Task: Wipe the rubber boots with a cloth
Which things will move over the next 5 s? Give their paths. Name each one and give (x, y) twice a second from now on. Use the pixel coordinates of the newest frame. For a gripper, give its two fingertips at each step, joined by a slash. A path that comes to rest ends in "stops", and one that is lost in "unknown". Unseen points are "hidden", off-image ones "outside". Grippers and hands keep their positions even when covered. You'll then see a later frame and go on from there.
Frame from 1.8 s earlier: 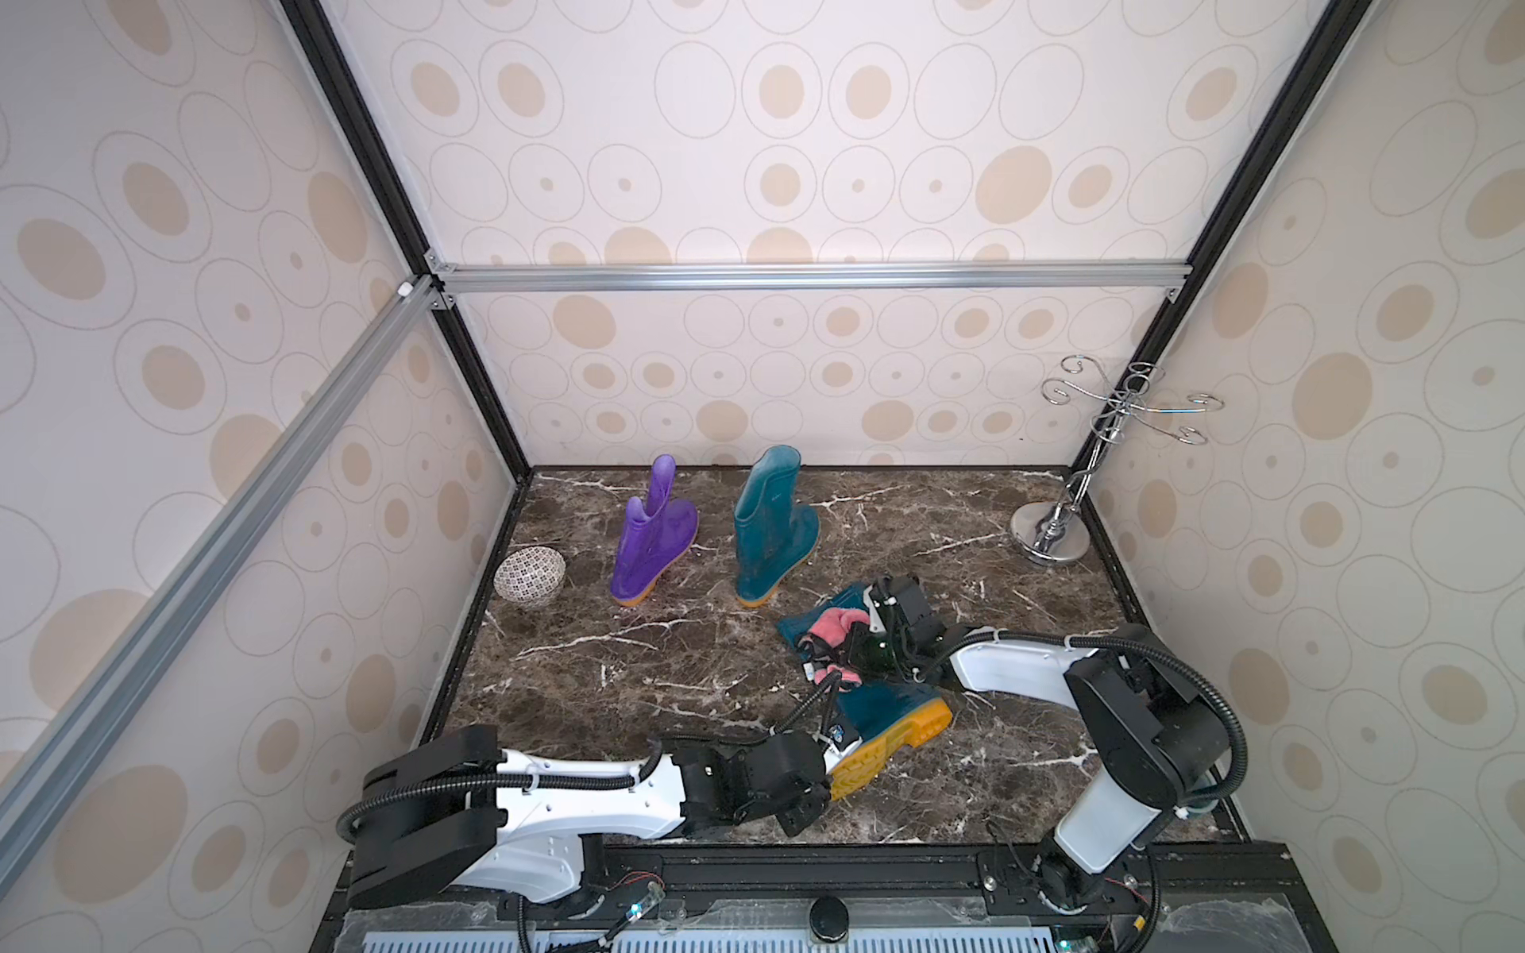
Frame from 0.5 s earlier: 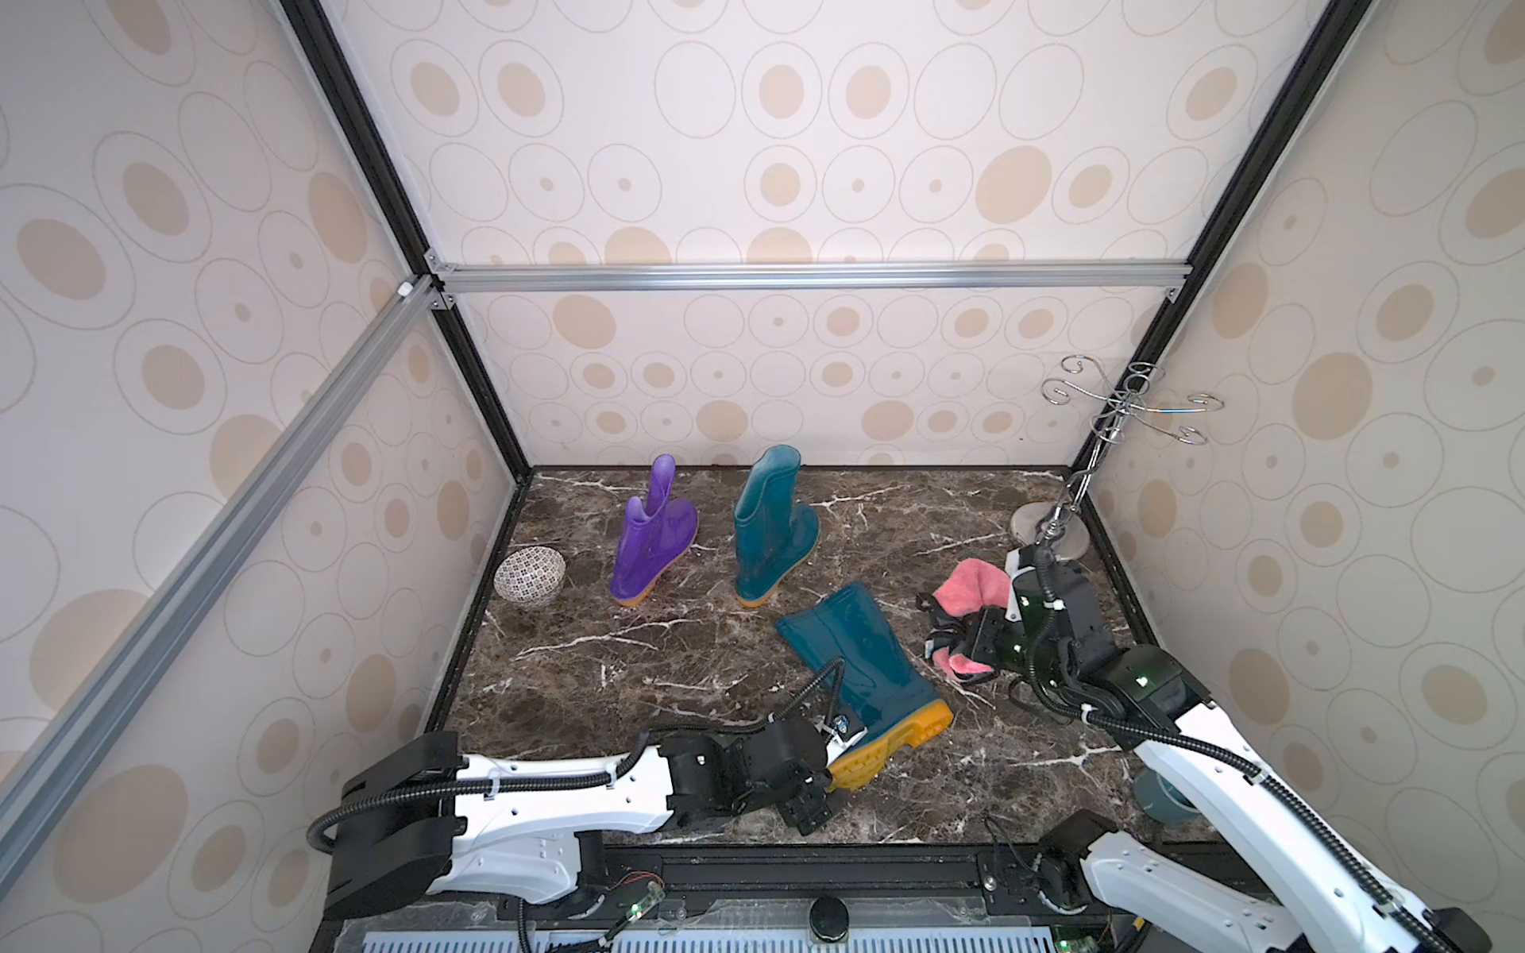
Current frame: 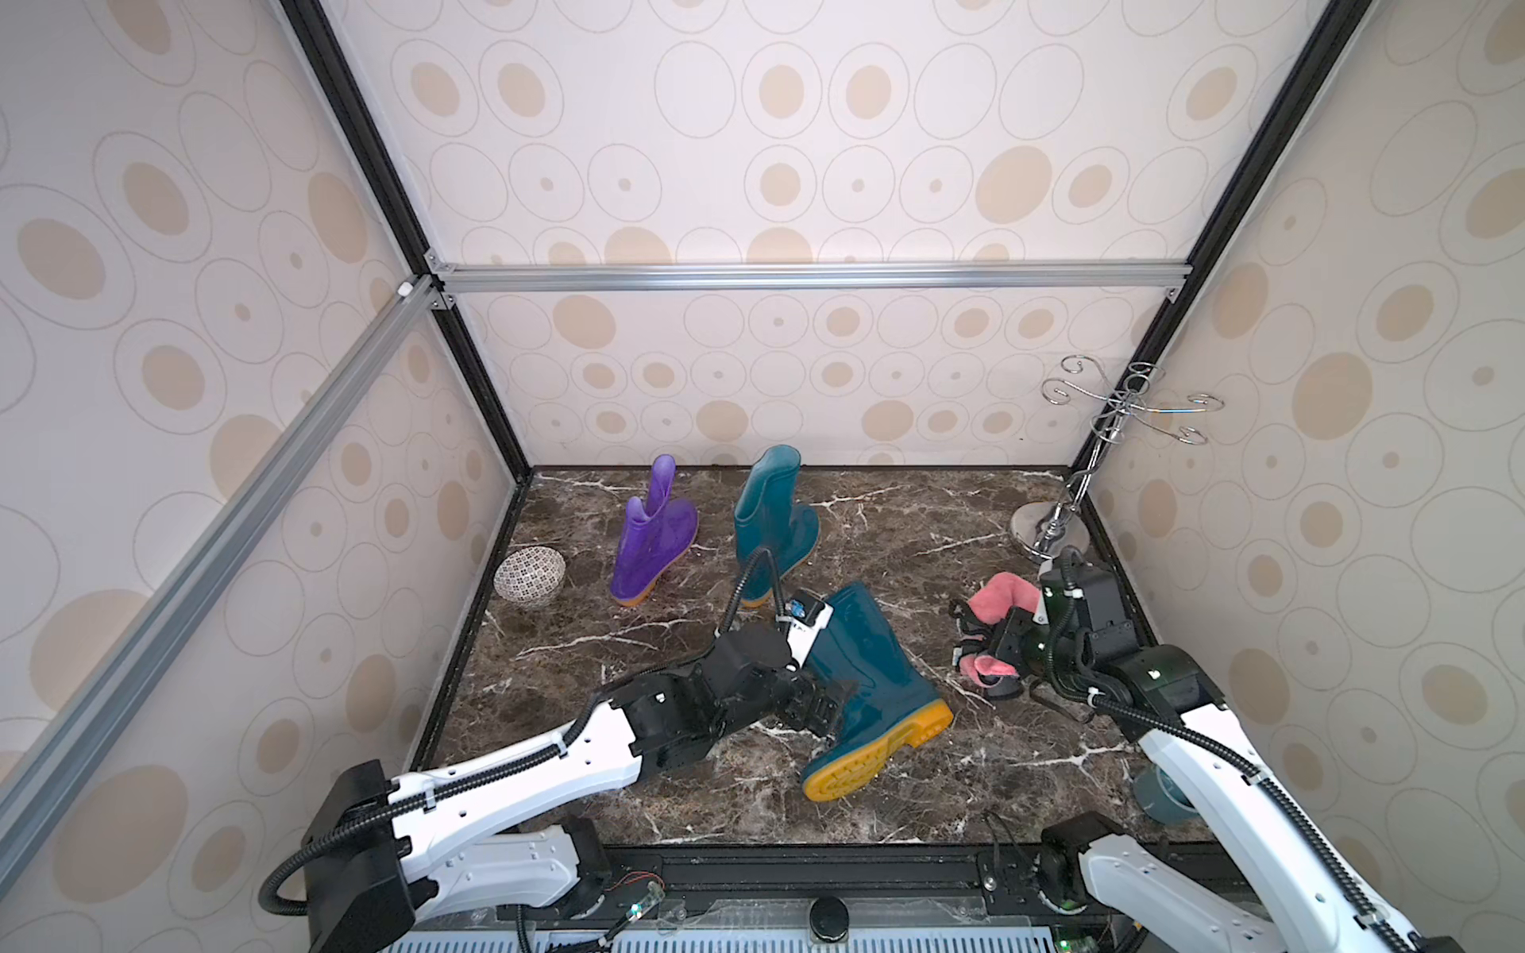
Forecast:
pink and grey cloth: (998, 634) (1027, 650) (1025, 667) (1039, 667) (1039, 669) (1041, 679) (1034, 683) (1051, 699) (1047, 686) (1034, 692) (1027, 691)
left gripper: (834, 674)/(848, 715) (841, 653)/(853, 686) (835, 648)/(849, 677) (836, 654)/(850, 683) (934, 667)/(944, 707) (996, 675)/(994, 714) (1002, 675)/(993, 705) (1003, 674)/(993, 701) (995, 655)/(990, 679) (994, 641)/(993, 665) (931, 640)/(935, 665)
right gripper: (989, 643)/(998, 624) (1020, 643)/(1029, 624) (1025, 643)/(1034, 624) (1048, 635)/(1058, 612) (1061, 630)/(1067, 600) (1065, 637)/(1071, 602) (1061, 644)/(1063, 608) (1083, 638)/(1076, 598) (1104, 622)/(1096, 582) (1105, 624)/(1094, 585) (1088, 627)/(1075, 588)

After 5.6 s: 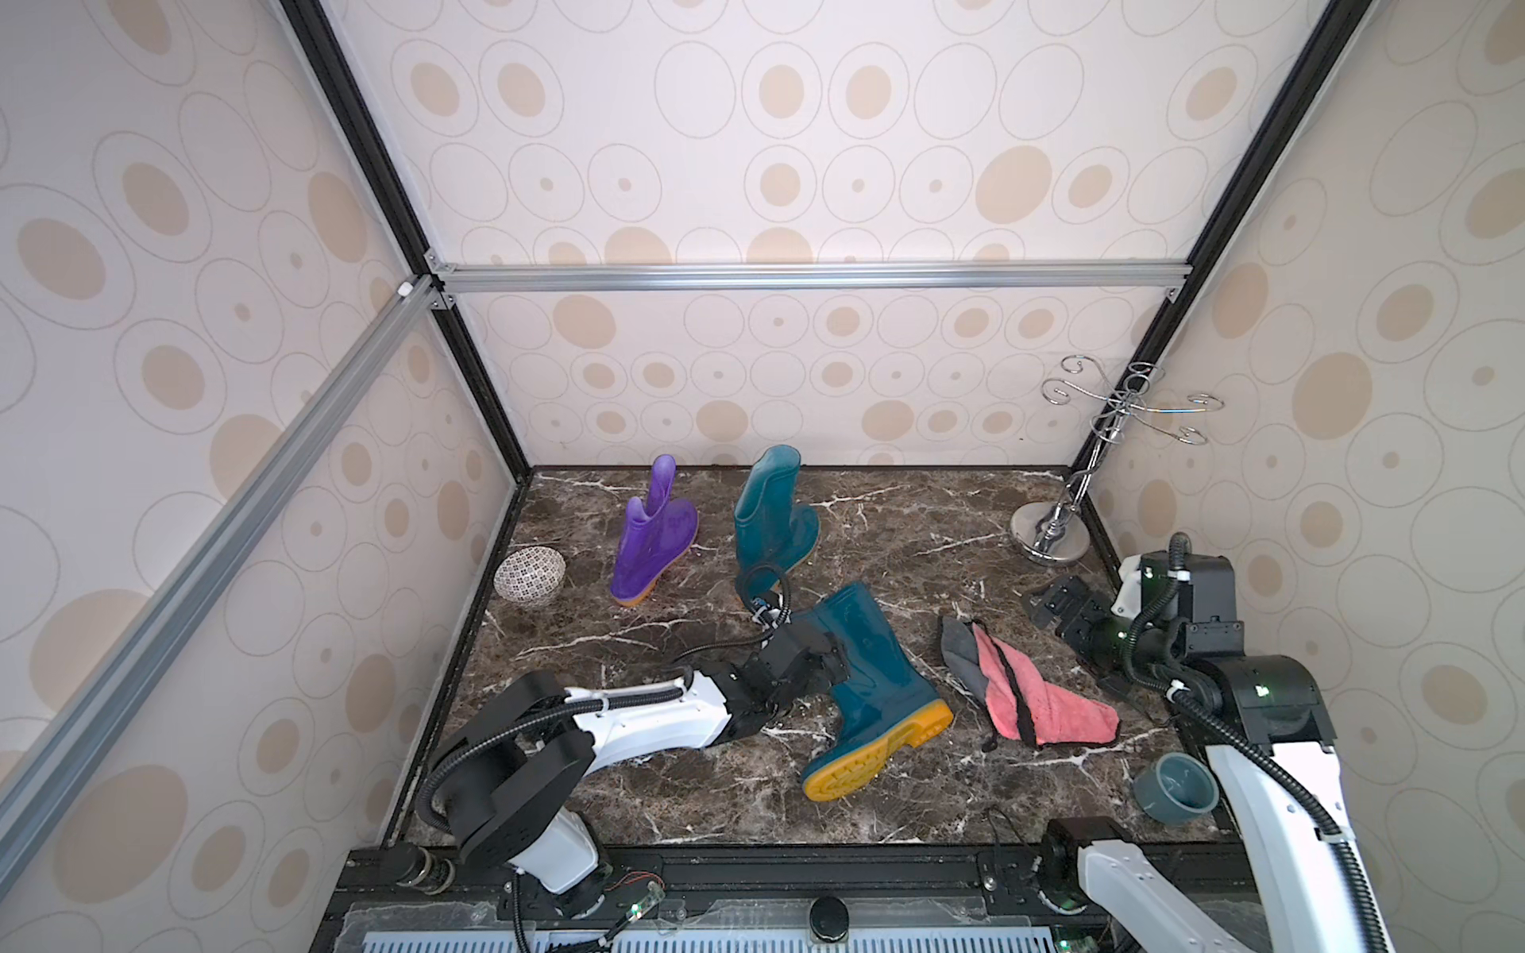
teal rubber boot with yellow sole: (867, 689) (871, 690) (874, 691) (895, 679) (913, 669) (898, 674) (913, 662) (958, 628) (980, 589) (943, 520) (953, 465)
left gripper: (836, 643)/(846, 669) (841, 643)/(850, 668) (845, 643)/(855, 667) (871, 626)/(876, 652) (901, 627)/(898, 650) (903, 641)/(898, 660) (910, 635)/(902, 655) (926, 617)/(907, 643) (898, 605)/(865, 644) (844, 606)/(813, 649) (829, 615)/(799, 660)
right gripper: (1063, 631)/(1046, 591) (1054, 636)/(1036, 595) (1045, 640)/(1027, 600) (1006, 669)/(992, 633) (975, 691)/(960, 658) (967, 691)/(948, 660) (979, 686)/(962, 651) (1013, 660)/(992, 622) (1019, 625)/(1005, 590) (960, 550)/(958, 514) (926, 499)/(943, 466)

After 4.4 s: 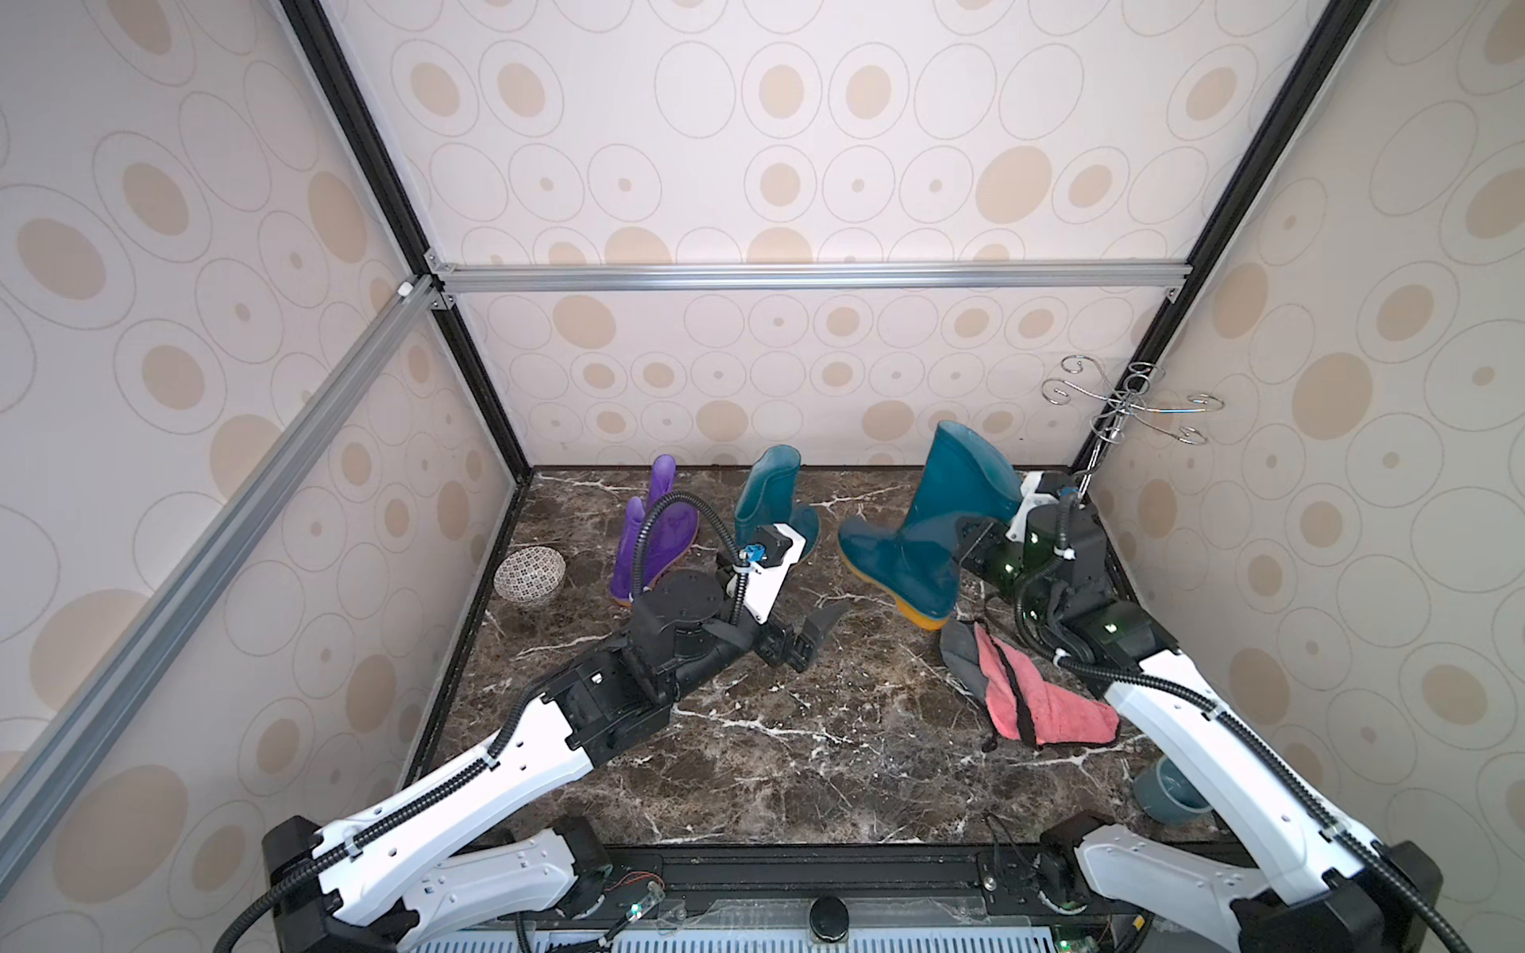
teal rubber boot with yellow sole: (941, 529) (958, 465) (924, 465) (919, 504) (916, 510) (907, 512) stops
left gripper: (846, 605)/(815, 648) (832, 612)/(801, 658) (815, 636)/(789, 674) (809, 636)/(783, 679) (807, 636)/(781, 679) (804, 634)/(778, 677) (787, 634)/(761, 674) (704, 634)/(656, 651) (638, 625)/(560, 632) (606, 614)/(515, 623) (615, 614)/(531, 623)
right gripper: (965, 558)/(960, 522) (929, 500)/(946, 467) (908, 491)/(924, 460) (902, 539)/(922, 512) (903, 557)/(922, 528) (901, 548)/(925, 519) (913, 536)/(942, 509) (991, 587)/(1038, 578) (1024, 610)/(1086, 610) (996, 601)/(1066, 601) (980, 593)/(1052, 590)

